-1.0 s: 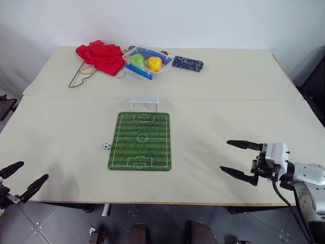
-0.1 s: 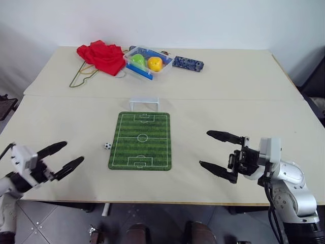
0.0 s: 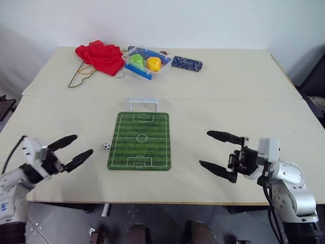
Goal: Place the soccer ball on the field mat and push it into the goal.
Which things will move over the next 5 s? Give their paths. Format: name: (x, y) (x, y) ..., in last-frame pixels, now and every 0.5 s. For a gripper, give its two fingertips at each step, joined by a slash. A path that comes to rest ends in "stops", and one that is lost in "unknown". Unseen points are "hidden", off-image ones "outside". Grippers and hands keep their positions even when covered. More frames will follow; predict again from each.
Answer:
small black and white soccer ball: (107, 146) (107, 146) (106, 146) (110, 142) (124, 151) (133, 157) (135, 156) (132, 157) (132, 157) (133, 157) (136, 146)
left gripper: (77, 136)/(93, 150) (101, 134)/(114, 147) (110, 140)/(117, 148) (117, 136)/(120, 145) (133, 146)/(133, 156) (141, 153)/(142, 161) (144, 149)/(144, 169) (133, 135)/(135, 161) (105, 167)/(107, 180) (122, 177)/(123, 180) (137, 151)/(138, 154)
right gripper: (207, 133)/(199, 161) (206, 138)/(198, 167) (207, 142)/(199, 170) (208, 140)/(202, 169) (205, 145)/(202, 176) (202, 147)/(199, 178) (200, 147)/(197, 178) (199, 148)/(195, 179) (201, 143)/(198, 173) (197, 143)/(194, 174) (197, 144)/(193, 174)

